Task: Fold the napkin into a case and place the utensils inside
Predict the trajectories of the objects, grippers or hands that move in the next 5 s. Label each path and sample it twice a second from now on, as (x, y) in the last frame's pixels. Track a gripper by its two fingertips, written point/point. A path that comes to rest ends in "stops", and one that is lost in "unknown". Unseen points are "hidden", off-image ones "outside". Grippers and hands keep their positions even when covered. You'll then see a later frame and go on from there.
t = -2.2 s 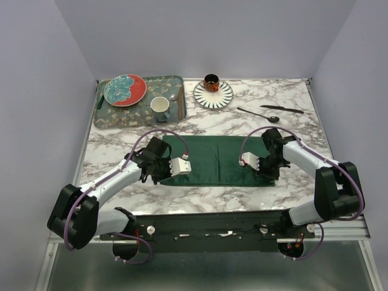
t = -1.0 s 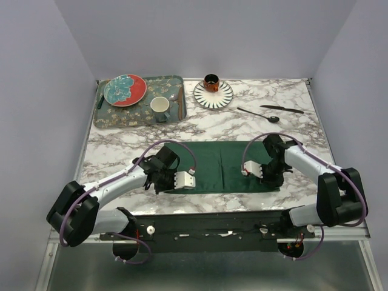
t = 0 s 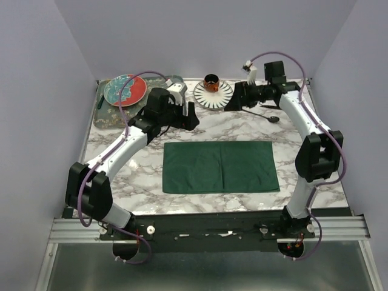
robot's left gripper: (183, 117)/(199, 122) (189, 137)/(201, 133) (188, 136)/(198, 130) (179, 136)/(188, 128) (179, 140)/(187, 133) (187, 139)/(193, 132) (184, 143)/(190, 135) (182, 142)/(188, 134) (181, 142)/(188, 134) (178, 141)/(185, 133) (176, 141)/(183, 133)
robot's right gripper: (225, 109)/(235, 105) (216, 126)/(224, 132) (208, 135)/(216, 142) (209, 134)/(216, 141) (211, 129)/(218, 134) (196, 135)/(201, 142) (201, 139)/(206, 148) (225, 138)/(228, 146) (243, 137)/(247, 146) (250, 136)/(255, 145) (259, 133)/(263, 145)

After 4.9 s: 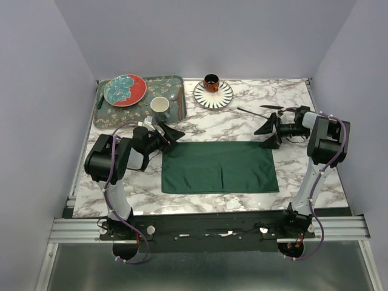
dark green napkin: (219, 167) (219, 167) (219, 167) (219, 167) (219, 167) (219, 167) (220, 167) (219, 166) (210, 165) (205, 164) (205, 164)
robot's left gripper: (176, 141)/(183, 133) (178, 140)/(185, 132) (203, 138)/(210, 131) (195, 138)/(201, 129) (182, 139)/(188, 130) (165, 140)/(173, 131) (156, 148)/(158, 148) (175, 164)/(175, 164) (161, 155)/(161, 155) (148, 152)/(153, 153) (149, 156)/(155, 156)
robot's right gripper: (255, 134)/(259, 145) (261, 133)/(265, 144) (254, 137)/(261, 144) (254, 143)/(265, 149) (257, 144)/(268, 149) (257, 144)/(269, 149) (261, 140)/(274, 143) (262, 145)/(275, 148) (262, 147)/(275, 149) (262, 150)/(274, 153) (261, 153)/(274, 156)

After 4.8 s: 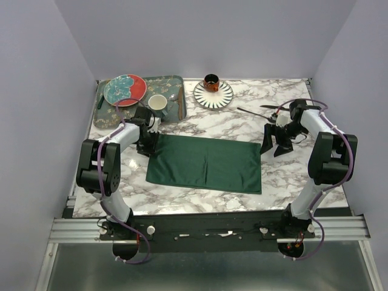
dark green napkin: (205, 164) (206, 164) (206, 164) (207, 164) (207, 164) (205, 164) (206, 163) (211, 164) (219, 165) (225, 165) (228, 166)
robot's left gripper: (149, 155)/(155, 156) (151, 156)/(153, 156) (153, 155)/(153, 155) (159, 152)/(159, 152) (159, 156)/(159, 156) (151, 157)/(157, 158) (154, 156)/(154, 156) (172, 147)/(172, 147) (204, 154)/(204, 154) (226, 160)/(226, 160) (241, 160)/(241, 160)
robot's right gripper: (261, 153)/(274, 156) (261, 153)/(274, 156) (261, 153)/(273, 156) (261, 153)/(273, 156) (261, 153)/(273, 156) (261, 153)/(273, 156) (261, 153)/(273, 156) (261, 153)/(273, 156) (260, 155)/(272, 159) (260, 157)/(269, 160) (260, 158)/(266, 161)

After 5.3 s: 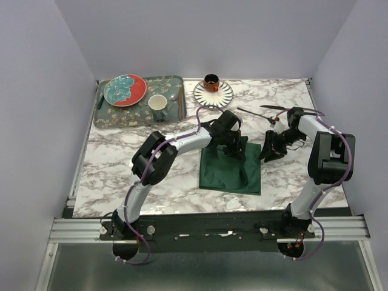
robot's left gripper: (245, 159)/(245, 159) (228, 150)/(235, 149) (199, 145)/(205, 143) (197, 142)/(203, 141) (194, 140)/(200, 139) stops
robot's right gripper: (259, 159)/(264, 161) (256, 157)/(260, 159) (249, 158)/(254, 159) (249, 154)/(253, 154) (245, 144)/(251, 145) (243, 145)/(249, 145) (244, 146)/(246, 146) (246, 147)/(246, 147) (247, 147)/(250, 147) stops

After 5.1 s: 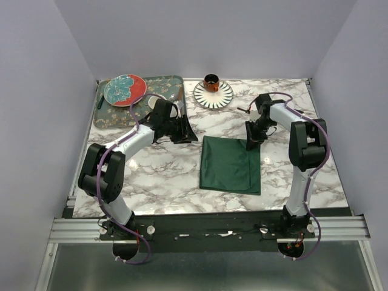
robot's left gripper: (191, 141)/(197, 139) (191, 141)/(197, 139) (190, 143)/(196, 141) (190, 143)/(196, 141) (190, 143)/(196, 141) (188, 144)/(194, 141) (181, 139)/(187, 138) (183, 137)/(189, 138) stops
robot's right gripper: (247, 149)/(249, 150) (249, 151)/(249, 151) (255, 151)/(255, 151) (258, 151)/(258, 151) (255, 153)/(264, 154) (254, 155)/(259, 156) (250, 149)/(250, 149) (249, 143)/(255, 144) (249, 133)/(254, 133) (247, 136)/(251, 136) (247, 138)/(250, 139)

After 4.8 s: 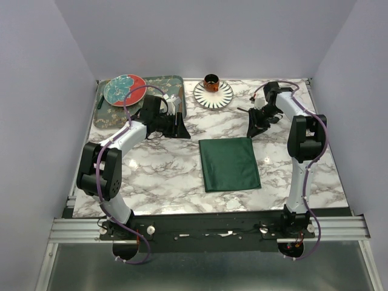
robot's left gripper: (184, 136)/(190, 136) (184, 136)/(190, 136) (185, 136)/(191, 136) (184, 141)/(190, 140) (193, 147)/(198, 150) (193, 148)/(197, 153) (204, 163)/(205, 172) (212, 178)/(210, 186) (213, 186)/(210, 195) (213, 187)/(210, 193) (213, 187)/(212, 190)
robot's right gripper: (247, 137)/(250, 137) (248, 141)/(249, 141) (249, 144)/(250, 144) (255, 159)/(259, 159) (253, 166)/(258, 166) (249, 165)/(252, 165) (243, 161)/(248, 163) stops

